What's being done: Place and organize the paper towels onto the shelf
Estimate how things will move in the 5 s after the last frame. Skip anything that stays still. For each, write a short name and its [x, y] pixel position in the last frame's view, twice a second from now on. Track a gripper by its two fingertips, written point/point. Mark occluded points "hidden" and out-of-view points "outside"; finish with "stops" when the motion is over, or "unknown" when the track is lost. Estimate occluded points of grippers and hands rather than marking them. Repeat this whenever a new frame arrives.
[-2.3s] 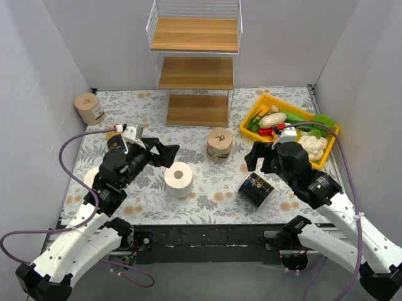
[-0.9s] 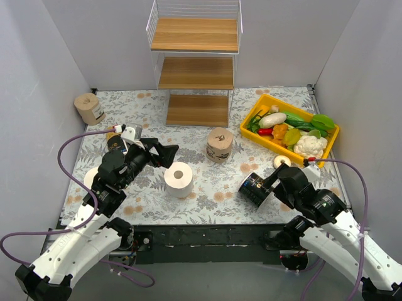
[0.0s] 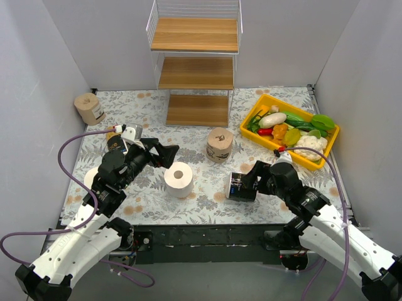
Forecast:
black-wrapped paper roll: [242, 187] [237, 189] [235, 191] [232, 191] [232, 184] [222, 187] [222, 188] [222, 189] [222, 189] [222, 187] [221, 180]
robot's left gripper: [158, 139]/[178, 145] [159, 139]/[179, 146] [162, 140]/[181, 147] [163, 142]/[183, 147] [161, 140]/[181, 146] [144, 138]/[167, 139] stops
robot's right gripper: [242, 178]/[257, 182] [237, 183]/[253, 184] [232, 191]/[246, 189] [233, 192]/[242, 189] [232, 185]/[242, 181] [220, 190]/[231, 181] [212, 191]/[224, 179] [211, 193]/[222, 182] [213, 193]/[222, 184] [213, 192]/[219, 186] [213, 186]/[218, 179]

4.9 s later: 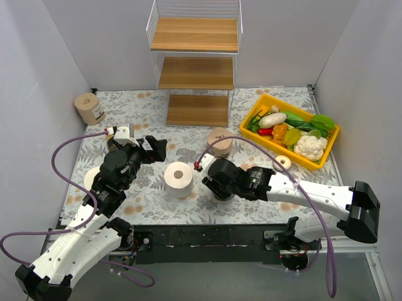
black-wrapped paper roll: [222, 184] [220, 132] [218, 76] [218, 40] [221, 32] [225, 25] [220, 18] [216, 18] stops
robot's left gripper: [143, 139]/[166, 139] [143, 139]/[166, 139] [156, 131]/[178, 133] [156, 134]/[178, 137] [158, 134]/[179, 139] [160, 134]/[180, 140] [160, 134]/[180, 140] [159, 134]/[180, 139] [152, 134]/[174, 136] [141, 145]/[162, 135] [118, 147]/[131, 128]
robot's right gripper: [215, 190]/[219, 183] [201, 140]/[206, 132] [204, 65]/[210, 56] [203, 52]/[209, 44] [202, 44]/[209, 35] [208, 32]/[218, 20] [214, 21]/[227, 8] [210, 27]/[224, 13] [253, 95]/[268, 91] [245, 147]/[264, 143] [249, 152]/[268, 147]

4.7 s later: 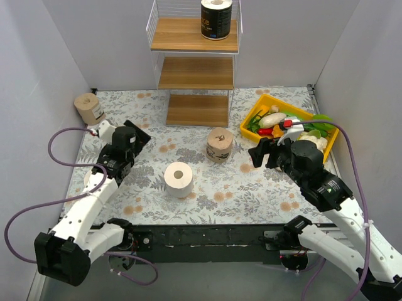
robot's left gripper: [129, 150]/[144, 133] [114, 146]/[127, 131] [113, 145]/[123, 138] [119, 147]/[124, 143] [125, 155]/[130, 150] [129, 161]/[134, 155] [119, 150]/[122, 146] [119, 152]/[121, 150] [124, 158]/[126, 157] [138, 170]/[140, 169] [120, 145]/[123, 142]
robot's right gripper: [250, 149]/[269, 145] [247, 154]/[265, 148] [244, 154]/[261, 148] [244, 156]/[261, 150] [244, 157]/[261, 150] [244, 157]/[260, 150] [247, 157]/[263, 150] [248, 156]/[264, 149] [249, 156]/[265, 149] [250, 156]/[267, 149] [253, 156]/[270, 148]

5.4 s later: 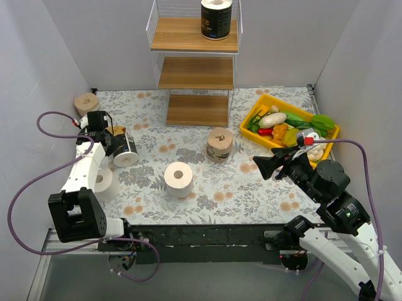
black-wrapped paper roll with barcode: [124, 150] [124, 150] [128, 154] [132, 158] [135, 162] [135, 162] [135, 163] [138, 163] [145, 162] [149, 113] [156, 60]
robot's left gripper: [113, 150]/[115, 148] [120, 153]/[122, 152] [141, 171]/[142, 169] [132, 150]/[141, 139] [114, 154]/[126, 143] [119, 164]/[130, 155] [122, 168]/[132, 160] [125, 166]/[133, 160] [131, 163]/[136, 158] [133, 117]/[139, 113] [138, 59]/[144, 54]

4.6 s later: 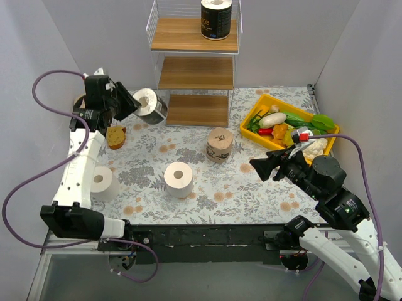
black-wrapped paper roll with barcode: [150, 107] [158, 57] [167, 35] [169, 25] [171, 20] [176, 26] [186, 24] [186, 24] [186, 22] [186, 20] [185, 19]
robot's left gripper: [134, 108]/[140, 104] [140, 53]/[145, 48] [149, 41]/[153, 35] [152, 32]/[155, 26] [153, 26]/[157, 21] [149, 20]/[154, 13] [149, 19]/[157, 11] [187, 37]/[196, 35] [186, 36]/[196, 34] [177, 31]/[188, 28] [172, 32]/[188, 28]
robot's right gripper: [250, 159]/[266, 152] [253, 157]/[269, 150] [255, 155]/[271, 148] stops

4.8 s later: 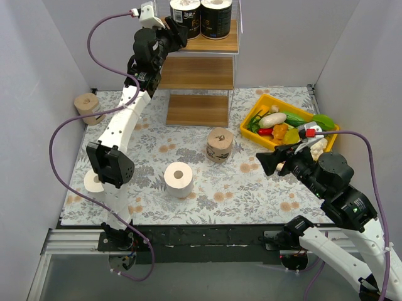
brown-wrapped paper roll: [219, 145] [219, 145] [219, 145] [219, 145] [219, 145] [219, 145] [219, 145] [219, 145] [219, 145] [218, 142] [216, 124]
robot's left gripper: [174, 30]/[186, 27] [163, 42]/[186, 40] [159, 128]/[179, 128] [145, 146]/[165, 146] [141, 145]/[162, 144] [140, 145]/[161, 143] [140, 145]/[161, 143] [139, 146]/[160, 143] [138, 145]/[159, 143] [135, 146]/[156, 142] [134, 146]/[155, 142]
robot's right gripper: [257, 153]/[274, 146] [254, 157]/[271, 151] [246, 155]/[262, 151] [229, 148]/[242, 144] [210, 145]/[222, 134] [208, 149]/[217, 136] [209, 149]/[217, 138] [209, 148]/[217, 137] [211, 146]/[217, 138] [212, 150]/[215, 143] [212, 137]/[213, 129]

